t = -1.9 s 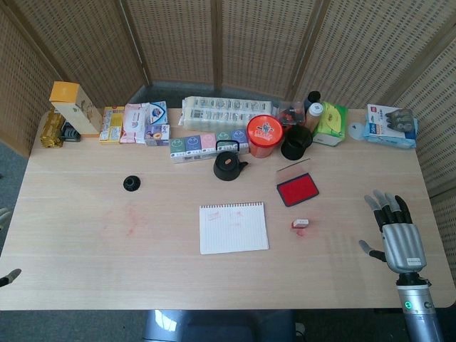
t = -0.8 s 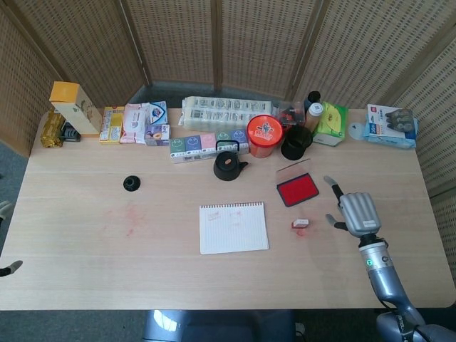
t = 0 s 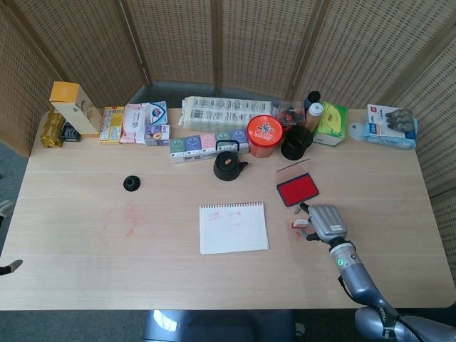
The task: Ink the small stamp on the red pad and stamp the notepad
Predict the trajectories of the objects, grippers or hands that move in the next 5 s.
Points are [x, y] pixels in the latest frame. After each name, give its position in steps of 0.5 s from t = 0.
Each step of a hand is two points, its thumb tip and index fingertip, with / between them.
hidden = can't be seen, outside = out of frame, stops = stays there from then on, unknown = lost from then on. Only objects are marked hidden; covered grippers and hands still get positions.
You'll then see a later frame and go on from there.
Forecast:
small white and red stamp: [300, 224] [300, 224] [300, 224] [300, 224] [300, 224] [300, 224] [299, 224] [292, 224] [274, 208] [284, 194] [300, 187]
right robot hand: [300, 229]/[296, 212] [301, 229]/[297, 212] [304, 227]/[301, 216] [304, 227]/[301, 216] [302, 227]/[300, 218] [300, 227]/[300, 220] [299, 227]/[298, 220] [294, 226]/[292, 219] [275, 211]/[273, 204] [285, 197]/[284, 190] [299, 189]/[299, 183]

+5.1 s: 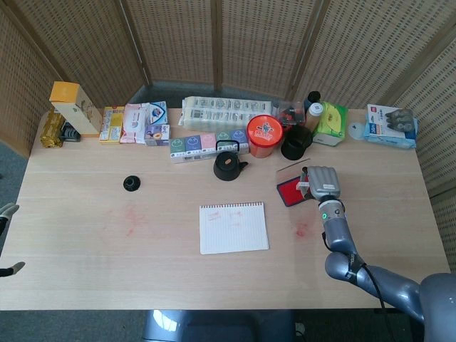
small white and red stamp: [304, 185] [301, 185] [300, 186] [296, 187] [279, 194] [251, 211] [224, 227] [212, 237] [214, 239] [217, 239] [218, 239]
right robot hand: [302, 188]/[302, 182] [301, 187]/[300, 180] [299, 189]/[299, 182] [296, 190]/[297, 183] [280, 197]/[279, 190] [252, 214]/[250, 206] [225, 230]/[222, 223] [214, 239]/[210, 232] [214, 242]/[211, 235] [216, 242]/[213, 235] [218, 242]/[215, 235]

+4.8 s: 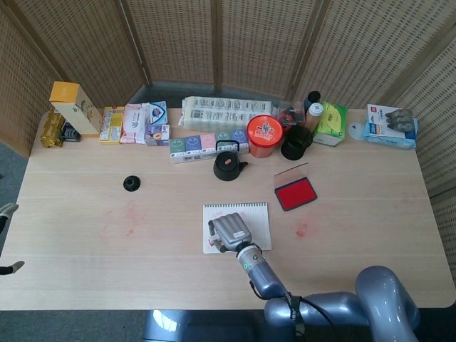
small white and red stamp: [217, 239] [221, 239] [228, 238] [234, 237] [238, 238] [237, 238] [238, 231] [251, 232] [258, 234] stops
right robot hand: [216, 242]/[213, 235] [220, 242]/[217, 235] [228, 241]/[225, 234] [235, 239]/[232, 232] [239, 241]/[236, 234] [238, 241]/[235, 234] [240, 234]/[236, 227] [252, 235]/[249, 227] [258, 236]/[256, 229] stops

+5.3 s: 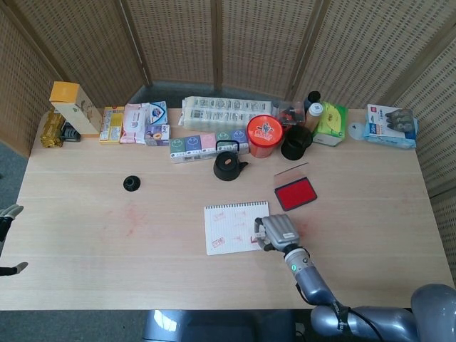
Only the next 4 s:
small white and red stamp: [259, 237] [259, 238] [259, 239] [267, 207] [305, 206] [318, 212] [313, 218] stops
right robot hand: [259, 240]/[257, 233] [259, 241]/[257, 234] [260, 242]/[258, 236] [269, 210]/[266, 202] [306, 209]/[305, 202] [320, 214]/[320, 205] [318, 220]/[315, 208] [316, 221]/[313, 206] [333, 229]/[331, 199]

